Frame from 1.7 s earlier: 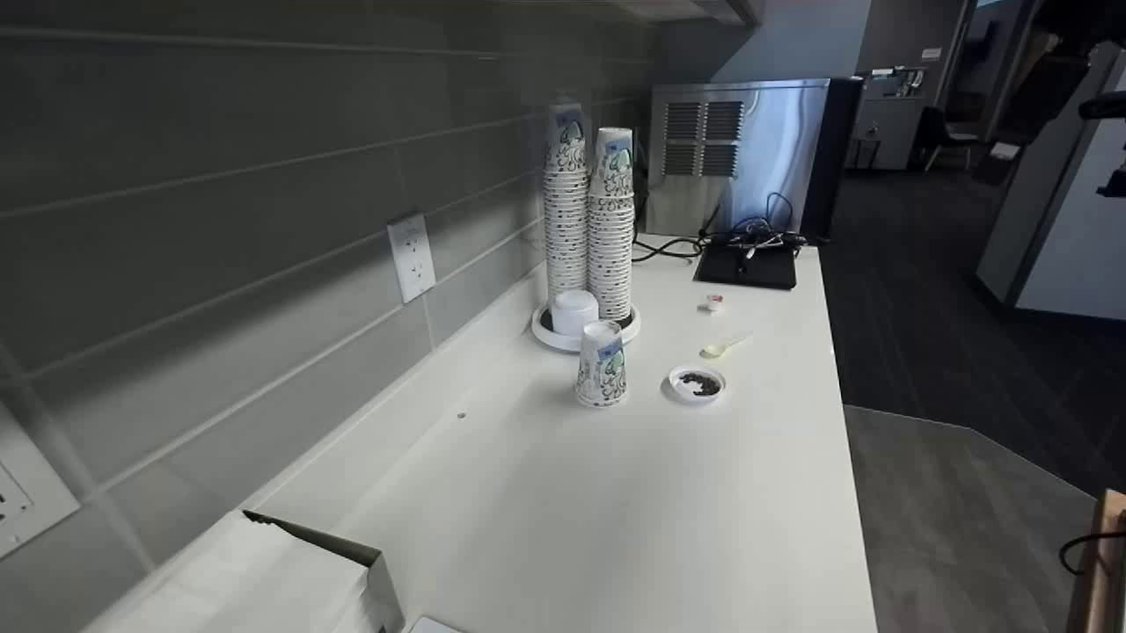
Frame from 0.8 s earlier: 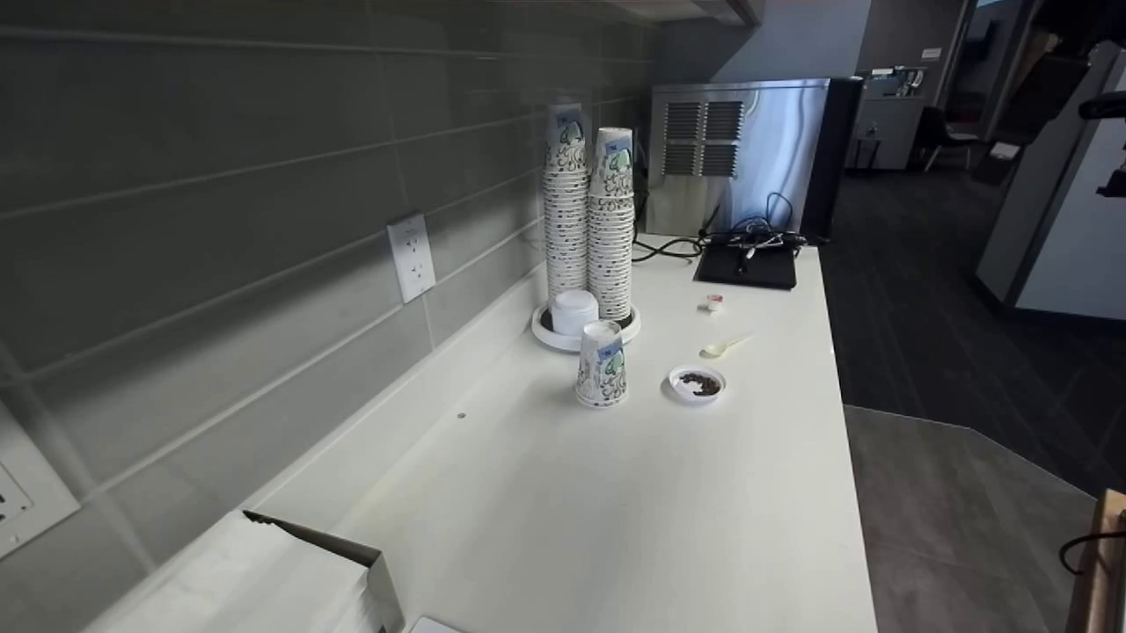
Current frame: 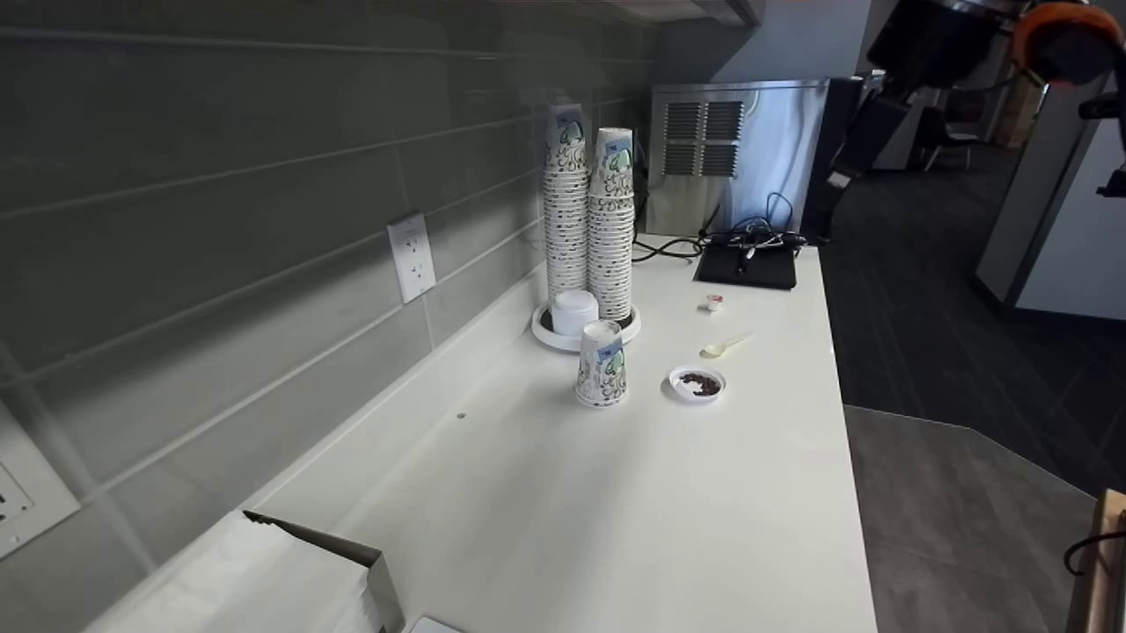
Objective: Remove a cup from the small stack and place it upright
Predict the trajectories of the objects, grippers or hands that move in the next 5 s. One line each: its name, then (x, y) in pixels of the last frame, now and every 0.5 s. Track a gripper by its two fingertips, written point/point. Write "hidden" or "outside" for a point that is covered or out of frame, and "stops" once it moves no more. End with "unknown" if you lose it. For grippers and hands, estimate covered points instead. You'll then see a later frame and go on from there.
patterned paper cup: (602, 364) (602, 364) (602, 364) (602, 364) (602, 364) (602, 364) (602, 364) (605, 359) (600, 346) (593, 333) (609, 309)
gripper: (833, 176)/(820, 203) (747, 222)/(731, 249) (681, 254)/(658, 277) (621, 285)/(596, 308) (600, 317)/(574, 340) (595, 333)/(580, 348) (597, 334)/(586, 345) (592, 338)/(592, 339) (589, 333)/(589, 334) (582, 312)/(582, 312) (597, 286)/(596, 286)

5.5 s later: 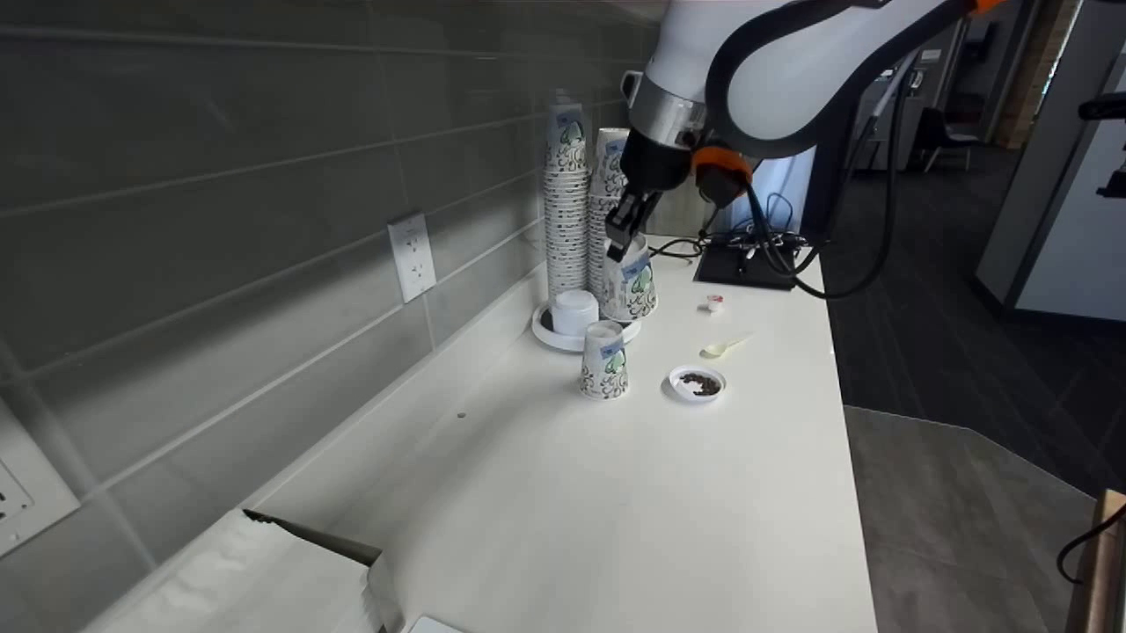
patterned paper cup: (630, 280) (687, 292) (706, 325) (714, 349) (718, 372) (690, 391) (663, 410) (647, 416) (639, 415) (648, 418) (676, 425)
gripper: (615, 256)/(614, 256) (671, 270)/(670, 271) (683, 309)/(683, 310) (713, 353)/(714, 354) (686, 377)/(687, 378) (653, 405)/(654, 406) (637, 431)/(638, 432) (604, 414)/(622, 438) (581, 389)/(602, 439) (611, 408)/(618, 457) (645, 374)/(652, 416)

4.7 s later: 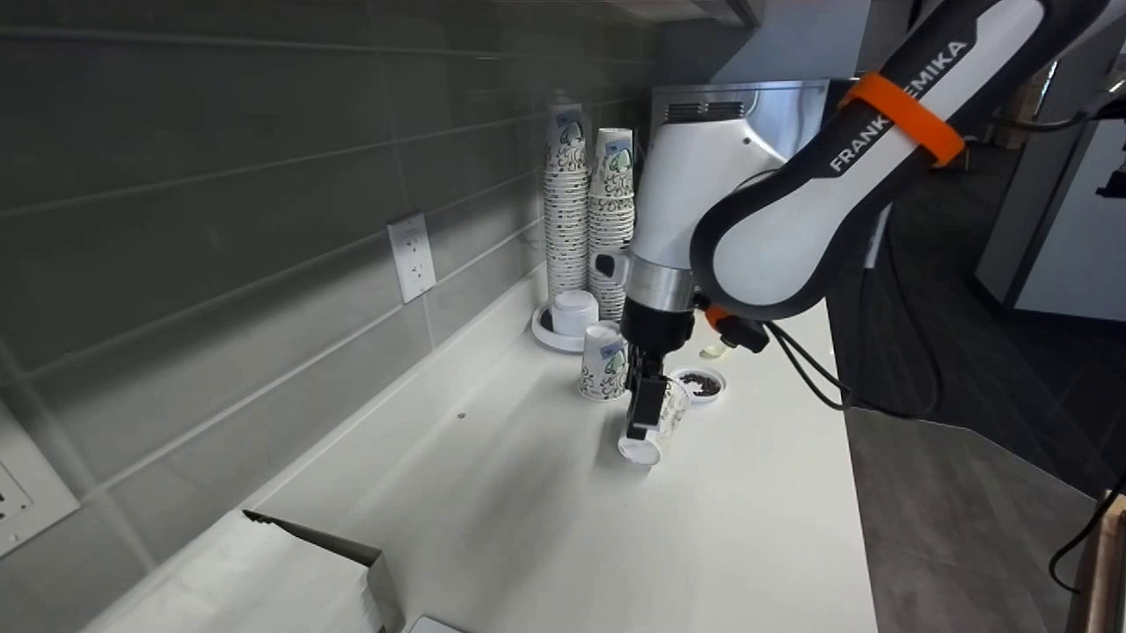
patterned paper cup: (655, 420) (695, 431) (736, 451) (761, 466) (760, 466) (742, 455) (711, 438) (698, 433) (684, 428) (683, 429) (690, 436)
gripper: (632, 390)/(635, 435) (623, 366)/(633, 406) (619, 366)/(629, 404) (685, 416)/(690, 447) (753, 425)/(735, 449) (810, 412)/(774, 435) (787, 391)/(755, 413) (753, 380)/(724, 401) (720, 374)/(696, 393) (687, 384)/(667, 397) (686, 419)/(668, 422)

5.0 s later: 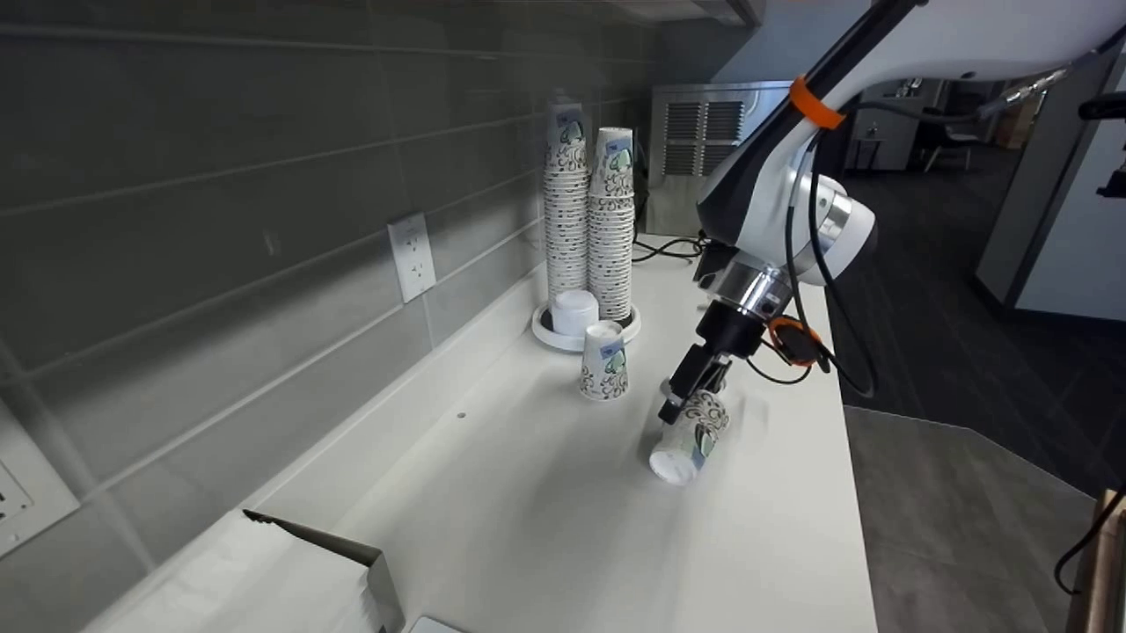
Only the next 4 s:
patterned paper cup: (690, 436) (683, 434) (681, 410) (696, 401) (699, 385) (686, 361) (656, 381) (640, 392) (640, 392)
gripper: (686, 419)/(668, 422) (679, 428)/(668, 429) (668, 412)/(668, 412) (691, 409)/(691, 409) (695, 401)/(695, 402) (676, 380)/(676, 380) (635, 403)/(634, 404) (627, 384)/(616, 404) (639, 346)/(609, 385)

